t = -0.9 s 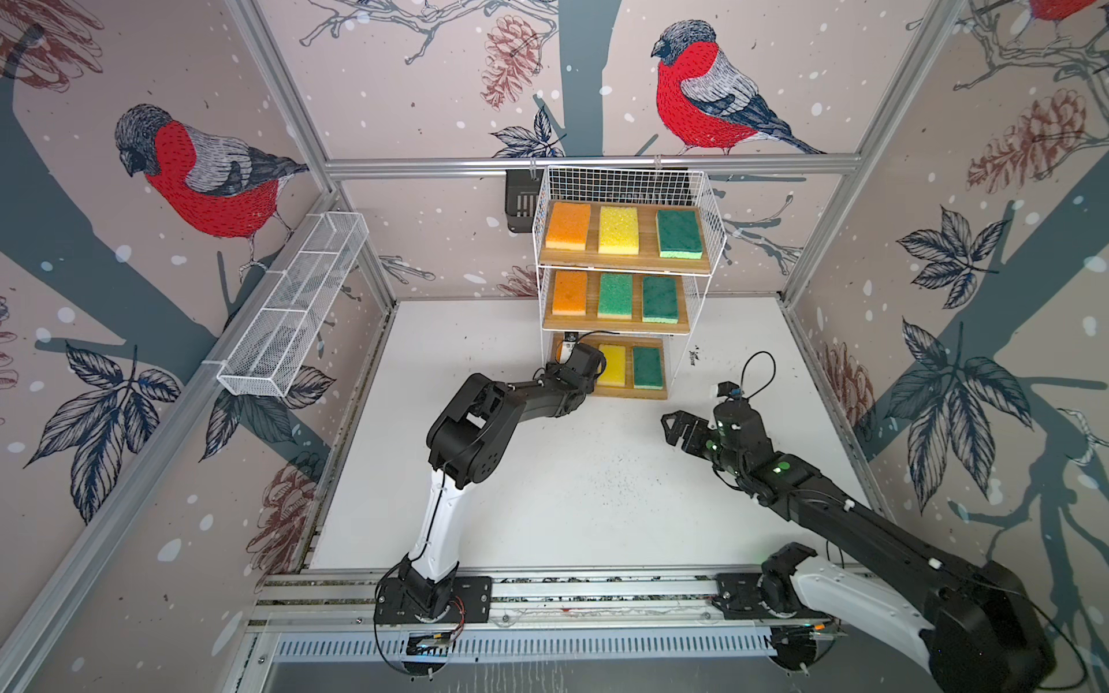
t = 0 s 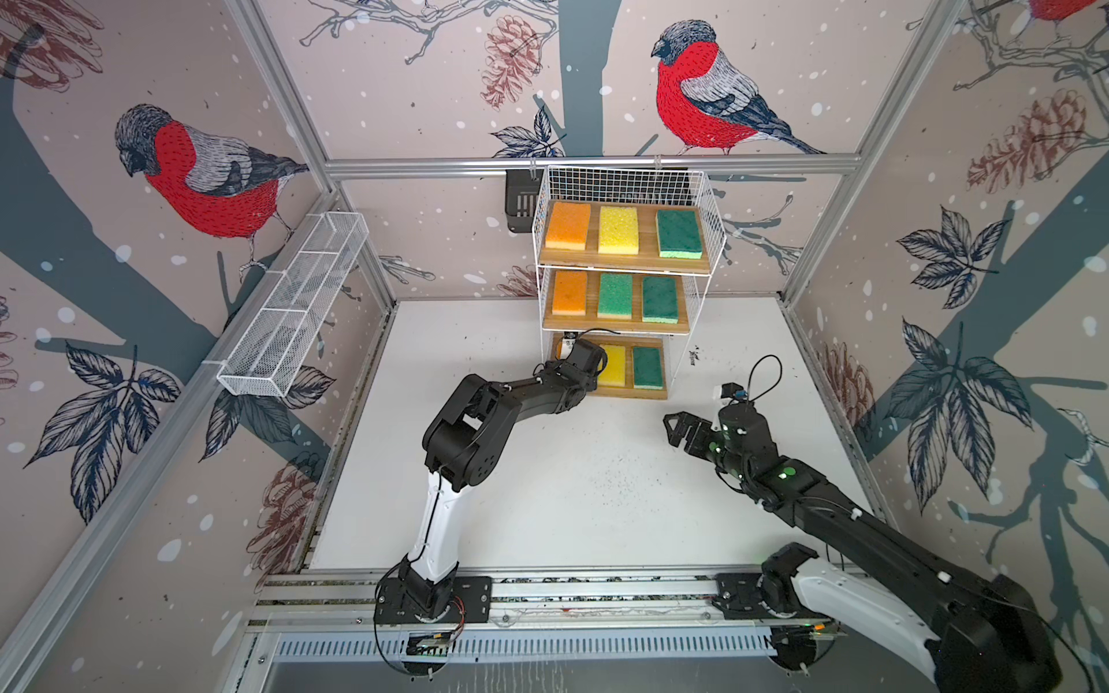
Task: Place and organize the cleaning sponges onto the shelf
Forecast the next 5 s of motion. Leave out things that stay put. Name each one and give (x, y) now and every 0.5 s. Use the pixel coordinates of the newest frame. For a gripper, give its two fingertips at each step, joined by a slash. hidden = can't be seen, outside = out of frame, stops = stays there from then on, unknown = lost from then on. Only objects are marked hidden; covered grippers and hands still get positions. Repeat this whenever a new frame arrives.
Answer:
robot's left gripper: (556, 367)/(585, 367) (556, 367)/(586, 368) (554, 375)/(584, 376) (546, 382)/(576, 383) (533, 400)/(564, 403) (505, 396)/(538, 395) (453, 383)/(486, 372) (432, 383)/(471, 371) (423, 380)/(464, 369) (415, 382)/(458, 372) (418, 388)/(460, 379)
robot's right gripper: (666, 418)/(701, 431) (667, 417)/(702, 430) (670, 417)/(705, 430) (673, 416)/(709, 429) (680, 416)/(718, 427) (690, 406)/(732, 418) (712, 391)/(754, 407) (739, 384)/(779, 405) (761, 380)/(799, 404) (765, 380)/(805, 403) (754, 386)/(797, 403)

